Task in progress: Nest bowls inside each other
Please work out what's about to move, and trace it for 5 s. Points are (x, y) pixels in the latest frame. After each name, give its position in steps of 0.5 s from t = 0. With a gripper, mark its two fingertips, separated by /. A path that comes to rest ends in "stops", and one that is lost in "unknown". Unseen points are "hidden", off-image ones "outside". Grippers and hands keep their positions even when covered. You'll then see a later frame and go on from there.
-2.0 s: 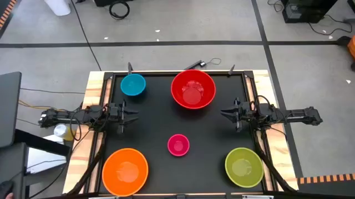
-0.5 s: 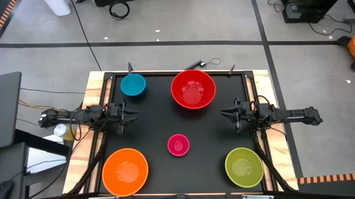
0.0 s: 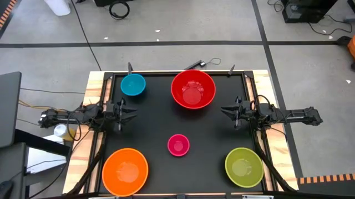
orange bowl: (125, 172) (125, 172) (125, 172) (125, 172) (125, 172) (125, 172) (125, 172) (126, 171) (126, 168) (128, 165) (134, 160)
left gripper: (138, 109)/(138, 115) (140, 112)/(140, 118) (141, 125)/(139, 130) (133, 147)/(128, 152) (135, 148)/(130, 154) (134, 148)/(129, 153) (133, 148)/(129, 153) (131, 147)/(128, 152) (130, 145)/(127, 149) (129, 143)/(127, 147) (131, 139)/(129, 142)
right gripper: (221, 107)/(220, 111) (225, 99)/(225, 102) (223, 97)/(222, 100) (222, 97)/(220, 100) (213, 103)/(210, 108) (205, 105)/(203, 111) (197, 107)/(196, 115) (184, 114)/(183, 124) (162, 130)/(159, 141) (144, 144)/(141, 156) (143, 139)/(140, 149)

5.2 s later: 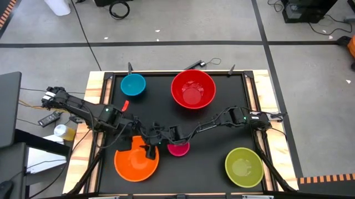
orange bowl: (136, 159) (138, 156) (142, 158) (155, 139) (176, 108) (192, 86) (192, 90) stops
green bowl: (244, 167) (244, 167) (244, 167) (244, 167) (244, 167) (244, 167) (244, 167) (244, 167) (244, 168) (238, 167) (214, 146)
left gripper: (131, 137)/(130, 140) (132, 136)/(130, 139) (134, 134)/(129, 141) (135, 128)/(129, 139) (135, 121)/(129, 133) (137, 114)/(132, 127) (159, 115)/(155, 129) (181, 122)/(179, 135) (182, 126)/(179, 139) (181, 125)/(178, 138) (177, 123)/(173, 136)
right gripper: (143, 137)/(139, 146) (143, 135)/(139, 142) (147, 137)/(145, 141) (163, 122)/(161, 125) (186, 96)/(184, 99) (205, 77)/(202, 80) (215, 90)/(212, 97) (229, 113)/(227, 124) (234, 145)/(236, 154) (230, 150)/(232, 153) (219, 129)/(218, 132)

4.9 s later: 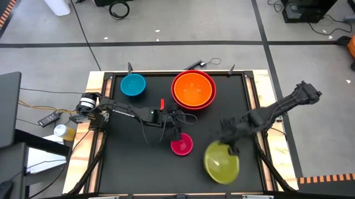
green bowl: (221, 162) (198, 102) (192, 87) (192, 90) (192, 90) (192, 90) (192, 90) (192, 90) (192, 90) (194, 89) (196, 89)
blue bowl: (133, 85) (133, 85) (133, 85) (133, 85) (133, 85) (133, 85) (134, 85) (134, 86) (145, 86) (160, 88) (171, 91)
left gripper: (179, 124)/(175, 137) (172, 118)/(167, 131) (168, 111)/(163, 124) (167, 107)/(163, 121) (166, 107)/(163, 121) (156, 93)/(155, 106) (147, 88)/(148, 98) (141, 89)/(143, 94) (148, 93)/(149, 96) (158, 96)/(158, 99) (168, 100)/(166, 103)
right gripper: (220, 141)/(221, 145) (212, 94)/(210, 97) (206, 80)/(204, 83) (204, 84)/(201, 87) (201, 85)/(198, 90) (198, 89)/(195, 93) (198, 87)/(195, 92) (198, 86)/(196, 91) (196, 86)/(194, 90) (193, 83)/(190, 88) (190, 77)/(186, 84)

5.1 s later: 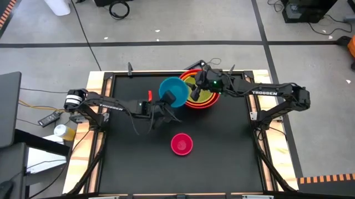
blue bowl: (174, 92) (176, 89) (176, 91) (187, 91) (199, 90) (196, 88) stops
small pink bowl: (182, 144) (182, 144) (182, 144) (182, 144) (182, 144) (182, 144) (182, 144) (181, 144) (178, 143) (182, 134) (187, 123)
left gripper: (170, 101)/(168, 103) (171, 98)/(169, 101) (171, 98)/(169, 102) (171, 103)/(169, 112) (168, 108)/(168, 123) (168, 109)/(169, 123) (169, 127)/(163, 137) (174, 137)/(167, 145) (172, 140)/(169, 143) (175, 131)/(173, 133) (180, 121)/(177, 125)
right gripper: (189, 76)/(185, 83) (188, 76)/(186, 85) (188, 82)/(186, 85) (197, 82)/(195, 85) (207, 82)/(205, 85) (207, 81)/(204, 85) (206, 91)/(205, 97) (206, 96)/(205, 102) (204, 99)/(202, 105) (198, 106)/(197, 113) (193, 112)/(192, 118)

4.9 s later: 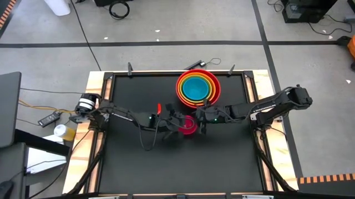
small pink bowl: (186, 125) (191, 115) (200, 82) (196, 89) stops
left gripper: (180, 123)/(177, 125) (183, 114)/(177, 127) (175, 120)/(166, 133) (175, 117)/(167, 129) (174, 118)/(167, 131) (171, 114)/(169, 128) (160, 99)/(164, 108) (148, 97)/(150, 103) (146, 99)/(146, 104) (143, 100)/(143, 105) (142, 105)/(142, 110)
right gripper: (192, 113)/(191, 120) (196, 109)/(195, 112) (207, 78)/(205, 81) (204, 85)/(201, 88) (208, 83)/(204, 87) (209, 111)/(209, 117) (228, 107)/(227, 112) (223, 107)/(222, 111) stops

